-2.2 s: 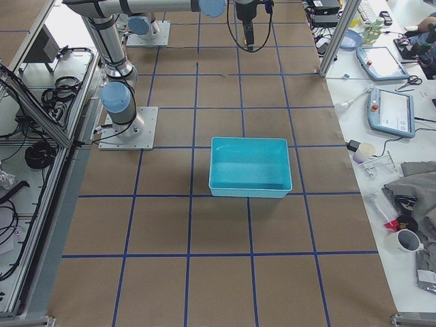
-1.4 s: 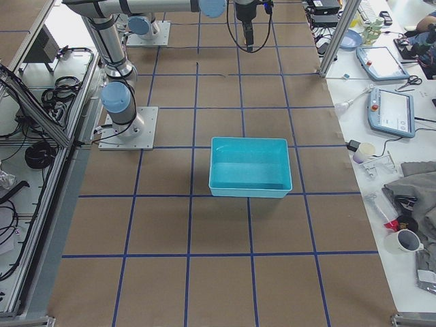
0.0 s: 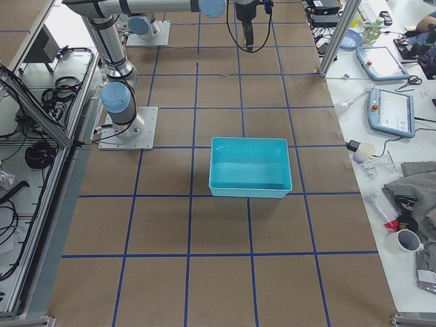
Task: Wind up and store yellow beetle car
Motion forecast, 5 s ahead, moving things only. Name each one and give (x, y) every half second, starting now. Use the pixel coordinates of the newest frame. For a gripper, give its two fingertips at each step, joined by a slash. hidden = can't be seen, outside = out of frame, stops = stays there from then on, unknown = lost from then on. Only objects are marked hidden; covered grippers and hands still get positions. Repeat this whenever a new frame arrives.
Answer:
right gripper: outside outside outside outside outside outside outside (236, 20)/(252, 20) (239, 26)/(254, 26) (241, 32)/(256, 32) (243, 36)/(257, 36)

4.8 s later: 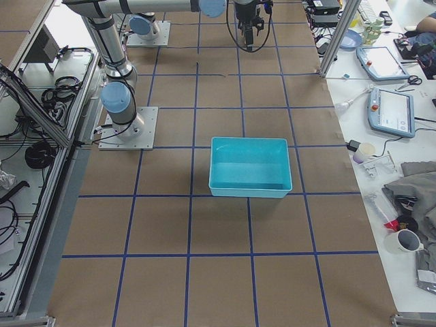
right gripper: (243, 35)/(258, 35) (243, 36)/(257, 36) (243, 36)/(257, 37) (243, 37)/(256, 38) (243, 37)/(255, 38) (244, 37)/(255, 38) (245, 37)/(254, 37) (245, 34)/(253, 34) (244, 31)/(253, 31) (243, 29)/(254, 29) (243, 27)/(255, 27)

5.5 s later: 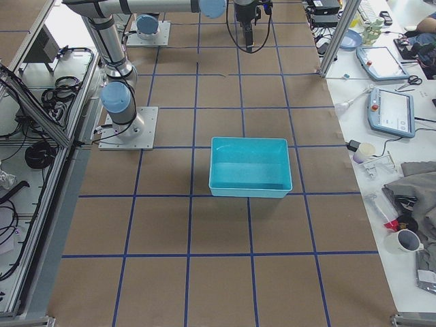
yellow beetle toy car: hidden hidden (259, 97) (261, 105) stops
left gripper: (249, 40)/(250, 52) (248, 40)/(249, 52) (247, 40)/(249, 52) (248, 41)/(249, 53) (250, 53)/(256, 63) (252, 71)/(267, 80) (254, 86)/(273, 92) (253, 95)/(272, 100) (253, 105)/(271, 107) (255, 106)/(270, 107) (257, 107)/(269, 107)

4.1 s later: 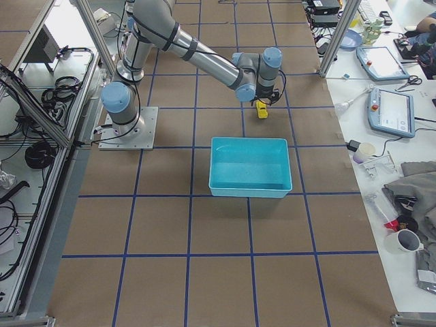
yellow beetle toy car: (262, 109) (262, 108) (263, 108) (264, 107) (262, 121) (259, 136) (254, 151) (247, 163) (246, 166) (244, 170) (243, 171)
left gripper: (253, 106)/(270, 108) (255, 106)/(270, 107) (257, 107)/(269, 107) (259, 107)/(268, 106) (256, 120)/(267, 119) (254, 134)/(266, 134) (248, 149)/(261, 149) (241, 161)/(254, 161) (239, 165)/(252, 165) (237, 169)/(250, 168) (235, 161)/(251, 160)

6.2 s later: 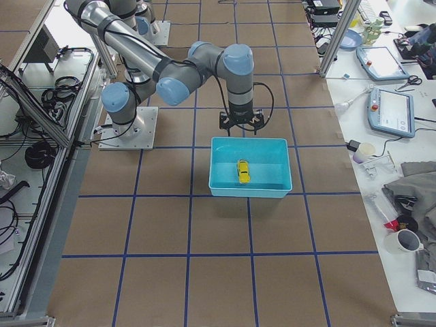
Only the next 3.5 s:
left gripper: (228, 136)/(255, 134) (221, 114)/(249, 117) (220, 92)/(246, 99) (222, 77)/(244, 87) (225, 65)/(243, 77) (227, 54)/(242, 67) (232, 49)/(240, 62) (238, 47)/(238, 59)

